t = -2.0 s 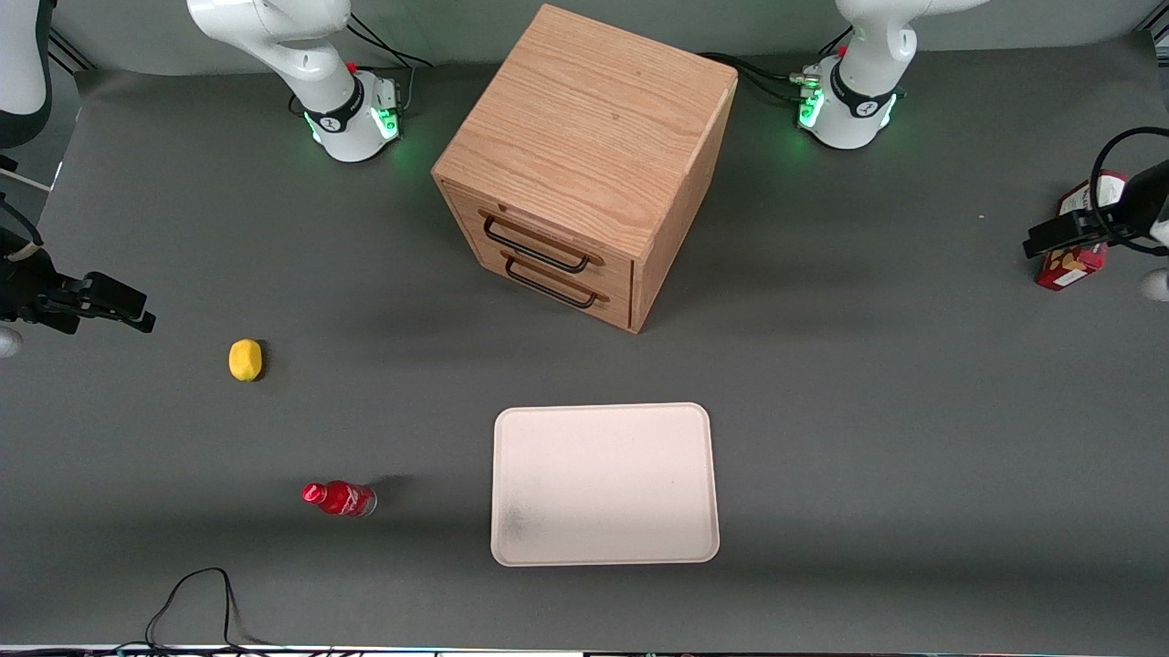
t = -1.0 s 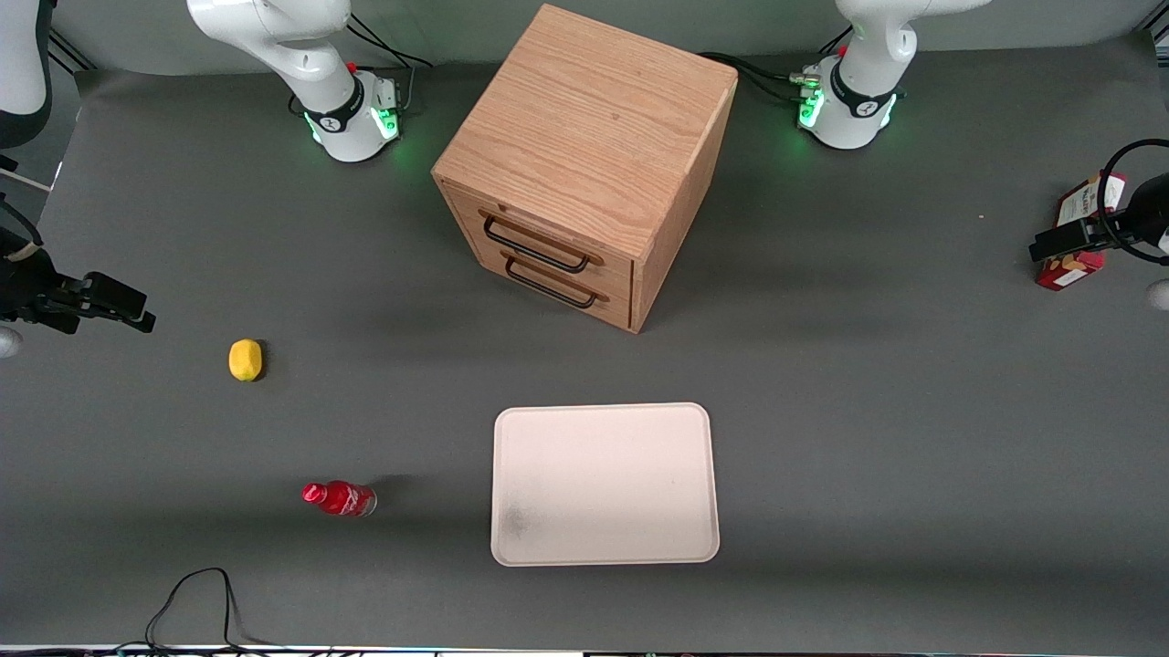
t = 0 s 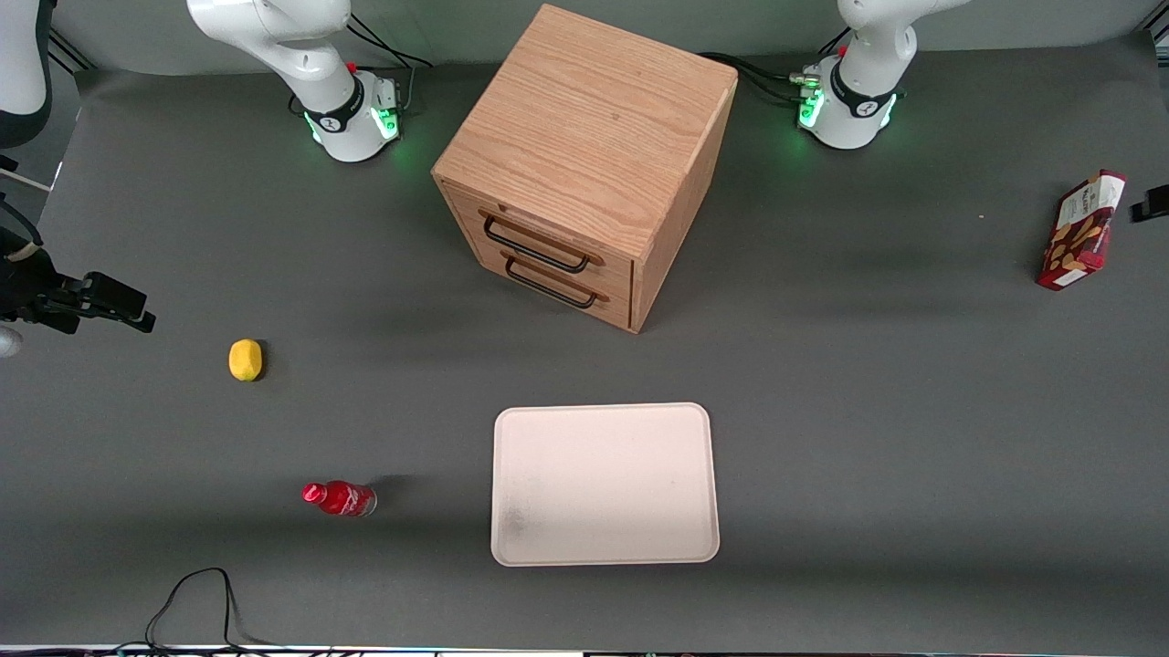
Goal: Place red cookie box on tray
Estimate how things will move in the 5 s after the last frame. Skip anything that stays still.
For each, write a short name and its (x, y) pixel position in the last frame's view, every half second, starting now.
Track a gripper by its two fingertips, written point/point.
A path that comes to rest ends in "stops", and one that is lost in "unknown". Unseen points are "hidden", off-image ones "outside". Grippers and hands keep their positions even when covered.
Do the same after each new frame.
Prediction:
red cookie box: (1081, 230) (1081, 230) (1081, 230) (1081, 230) (1081, 230) (1081, 230) (1081, 231) (1093, 231) (1141, 228) (1165, 223) (1084, 286)
gripper: (1133, 216)/outside outside outside (1141, 189)/outside (1089, 217)/(1138, 233) (1079, 218)/(1123, 234) (1089, 226)/(1099, 230) (1101, 229)/(1103, 230) outside outside (1096, 285)/(1099, 285)

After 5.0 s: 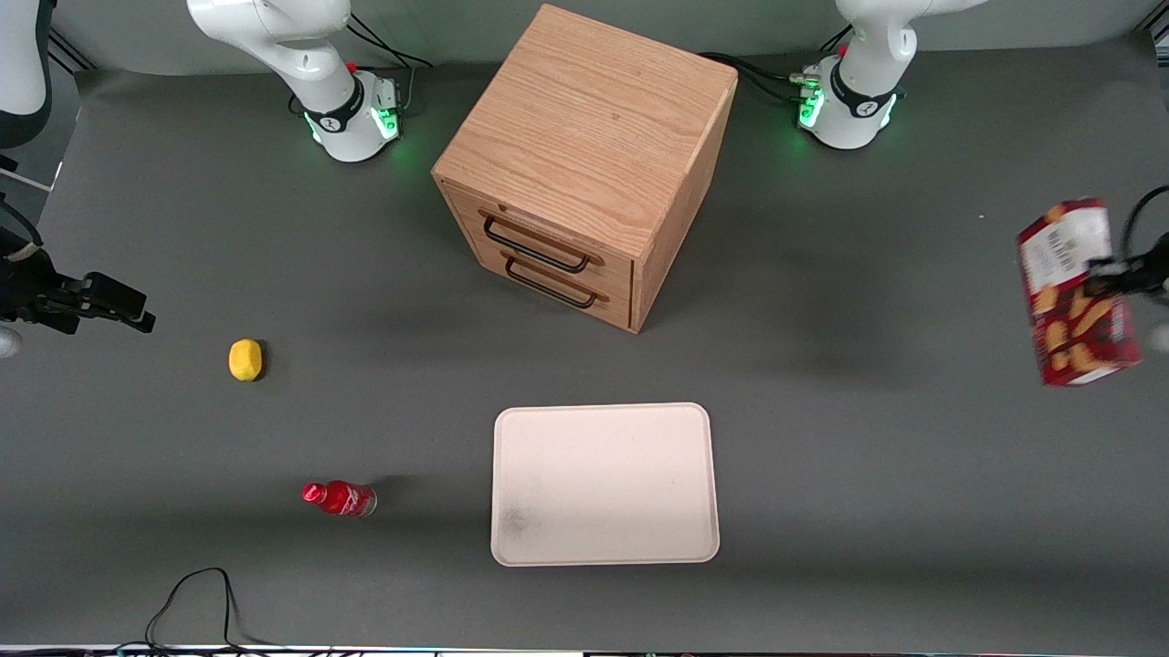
red cookie box: (1076, 292) (1011, 389) (971, 438) (929, 450) (836, 459) (725, 472) (694, 480) stops
gripper: (1080, 293)/(1083, 293) (1016, 392)/(1018, 392) (983, 439)/(985, 438) (939, 449)/(942, 449) (840, 457)/(842, 457) (724, 469)/(726, 468) (700, 480)/(702, 479) (688, 486)/(707, 482) (684, 487)/(733, 477) (762, 457)/(818, 446) (842, 387)/(904, 378)

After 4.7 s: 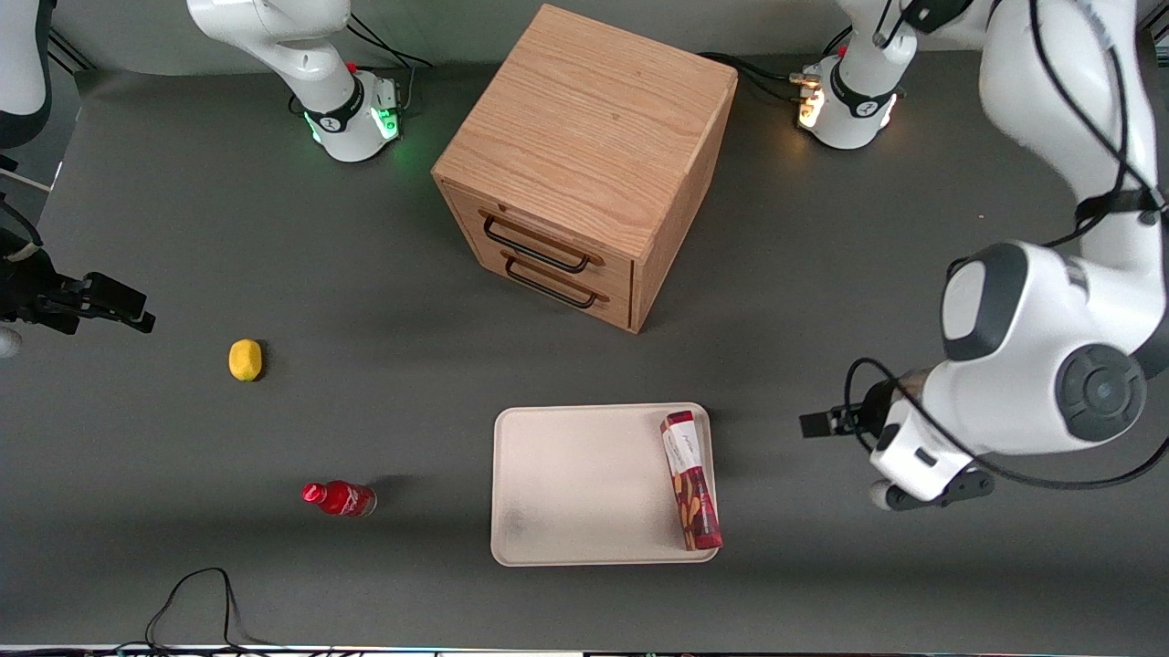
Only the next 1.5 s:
gripper: (804, 427)/(864, 417) (882, 350)/(947, 341) (999, 286)/(1068, 277) (1027, 222)/(1097, 209)

